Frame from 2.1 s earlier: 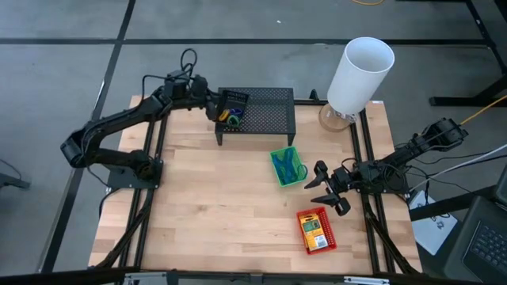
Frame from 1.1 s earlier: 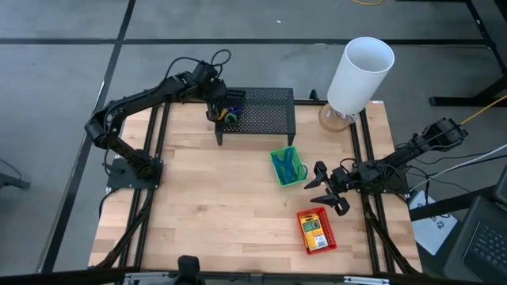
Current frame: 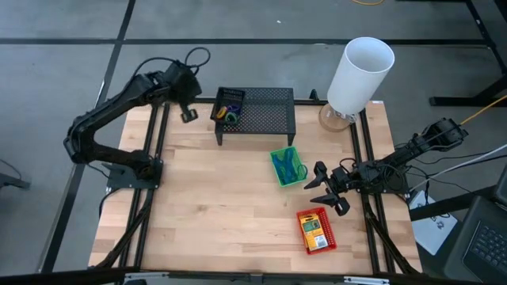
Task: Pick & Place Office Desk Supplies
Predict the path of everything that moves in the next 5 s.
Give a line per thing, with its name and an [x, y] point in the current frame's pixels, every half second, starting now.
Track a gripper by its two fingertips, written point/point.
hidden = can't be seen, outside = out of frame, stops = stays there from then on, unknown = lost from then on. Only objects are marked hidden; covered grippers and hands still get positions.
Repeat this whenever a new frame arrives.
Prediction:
robot's left gripper: [195, 96]/[195, 96] [198, 111]/[198, 111] [208, 117]/[208, 117] [216, 119]/[216, 120] [218, 120]/[218, 120] [219, 121]/[219, 121] [211, 129]/[211, 129] [233, 153]/[232, 156] [236, 178]/[233, 189] [248, 203]/[248, 214] [230, 206]/[231, 215]
robot's right gripper: [310, 201]/[304, 189] [310, 200]/[304, 188] [310, 199]/[304, 187] [310, 199]/[304, 187] [310, 199]/[304, 187] [310, 199]/[304, 187] [310, 200]/[304, 188] [315, 196]/[307, 185] [311, 175]/[307, 166] [307, 160]/[308, 152] [295, 155]/[298, 148]

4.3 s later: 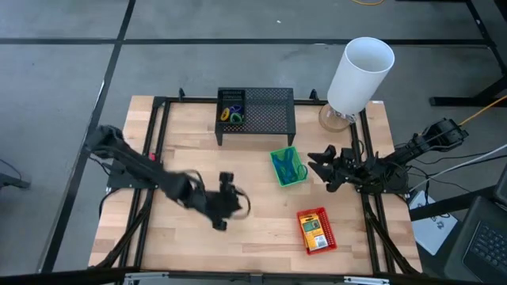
green basket with blue items: [288, 166] [288, 166] [288, 166] [288, 166] [288, 166] [288, 166] [288, 167] [281, 175] [270, 147] [267, 118] [265, 106]
robot's left gripper: [241, 197]/[240, 209] [238, 206]/[239, 216] [217, 215]/[214, 225] [209, 219]/[205, 228] [209, 220]/[204, 229] [209, 220]/[204, 229] [209, 220]/[204, 229] [209, 220]/[204, 229] [209, 220]/[204, 229] [212, 215]/[208, 224] [215, 216]/[211, 225]
robot's right gripper: [309, 163]/[308, 154] [304, 160]/[305, 152] [293, 141]/[302, 135] [291, 159]/[301, 154] [297, 161]/[307, 156] [297, 162]/[307, 158] [295, 162]/[300, 160] [293, 168]/[293, 168] [277, 146]/[277, 146] [284, 106]/[285, 106] [277, 105]/[277, 105]

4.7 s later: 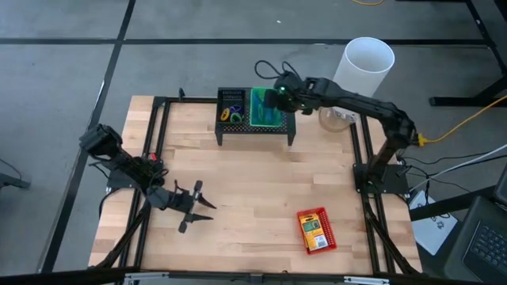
robot's right gripper: [278, 106]/[278, 106] [278, 103]/[278, 103] [275, 101]/[276, 101] [271, 102]/[272, 102] [271, 102]/[272, 102] [270, 102]/[273, 103] [267, 102]/[275, 103] [280, 91]/[288, 92] [294, 119]/[303, 116] [316, 174]/[325, 170] [325, 211]/[334, 209]

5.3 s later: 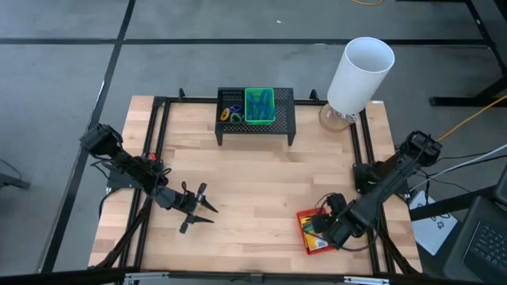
red basket with yellow package: [316, 230] [314, 232] [313, 228] [309, 194] [301, 154] [294, 126] [294, 114] [292, 111] [290, 108] stops
robot's right gripper: [327, 222]/[336, 221] [323, 229]/[331, 228] [326, 225]/[326, 225] [318, 198]/[318, 198] [307, 151]/[307, 151] [304, 128]/[304, 128] [304, 117]/[304, 117] [304, 111]/[304, 111] [301, 110]/[301, 110] stops

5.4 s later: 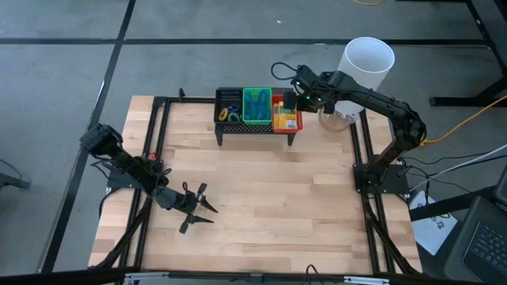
robot's right gripper: [298, 109]/[301, 109] [298, 109]/[301, 109] [301, 107]/[301, 107] [297, 108]/[304, 109] [307, 109]/[307, 109] [308, 115]/[308, 115] [305, 116]/[305, 116] [304, 116]/[304, 116] [302, 116]/[302, 116] [313, 119]/[313, 119] [306, 138]/[306, 138]

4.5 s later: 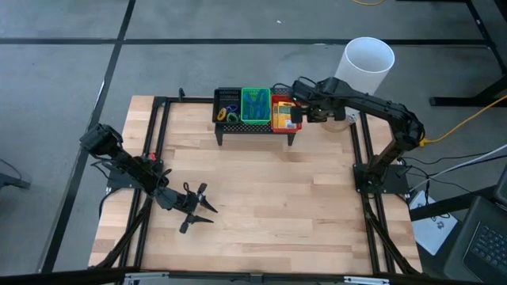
robot's left gripper: [216, 216]/[212, 225] [216, 216]/[212, 225] [216, 216]/[212, 224] [216, 216]/[212, 224] [216, 216]/[212, 224] [216, 216]/[212, 225] [216, 214]/[212, 223] [202, 201]/[197, 211] [182, 179]/[178, 189] [183, 174]/[180, 184] [183, 172]/[180, 182]
robot's right gripper: [313, 119]/[313, 119] [306, 138]/[306, 138] [291, 143]/[291, 143] [286, 141]/[286, 141] [284, 132]/[284, 132] [279, 140]/[279, 140] [270, 153]/[270, 153] [269, 170]/[269, 170] [286, 191]/[286, 190] [301, 187]/[302, 187] [306, 177]/[307, 177]

